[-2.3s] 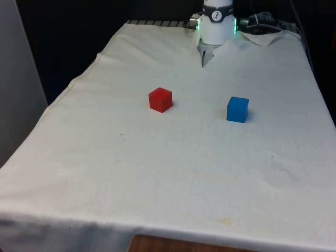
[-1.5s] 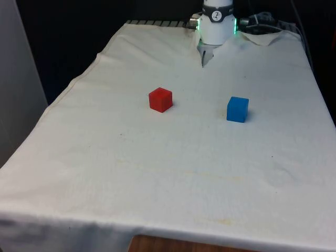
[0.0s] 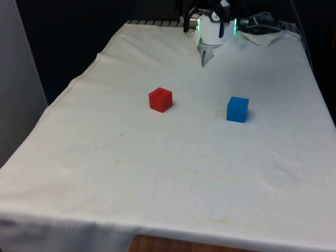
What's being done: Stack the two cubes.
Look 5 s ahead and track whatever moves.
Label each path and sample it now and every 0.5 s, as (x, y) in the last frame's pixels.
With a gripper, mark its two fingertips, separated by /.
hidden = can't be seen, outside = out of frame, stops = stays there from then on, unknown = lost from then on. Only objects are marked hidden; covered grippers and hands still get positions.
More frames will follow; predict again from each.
red cube: (161, 100) (161, 100) (161, 100) (161, 100) (161, 100) (161, 100) (161, 100) (161, 100) (160, 100) (158, 97) (160, 88)
black robot gripper: (186, 31)/(221, 37) (182, 44)/(215, 48) (170, 53)/(201, 57) (161, 61)/(191, 66) (158, 69)/(186, 76) (155, 78)/(182, 85) (152, 86)/(178, 95) (147, 91)/(172, 101) (144, 96)/(167, 106) (145, 97)/(161, 104) (146, 89)/(162, 95)

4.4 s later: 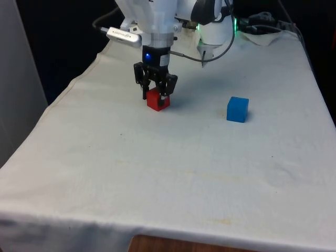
red cube: (158, 99) (160, 90) (161, 81) (164, 72) (170, 64) (179, 62) (193, 62) (213, 64) (233, 66) (250, 71) (257, 77)
black robot gripper: (145, 99)/(161, 106) (146, 90)/(162, 97) (148, 82)/(164, 88) (149, 73)/(166, 78) (155, 65)/(173, 70) (164, 62)/(182, 68) (178, 63)/(197, 69) (198, 64)/(218, 70) (218, 67)/(238, 72) (234, 72)/(255, 77) (241, 79)/(263, 84)

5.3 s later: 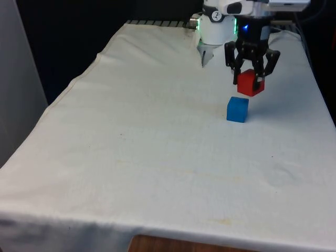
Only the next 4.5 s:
red cube: (251, 82) (245, 87) (238, 90) (237, 92) (235, 94) stops
black robot gripper: (235, 84)/(256, 89) (229, 88)/(249, 94) (223, 90)/(240, 98) (221, 91)/(239, 99) (220, 92)/(237, 101) (219, 91)/(239, 102) (219, 86)/(244, 100) (219, 77)/(245, 91) (217, 64)/(245, 76) (215, 58)/(245, 70)

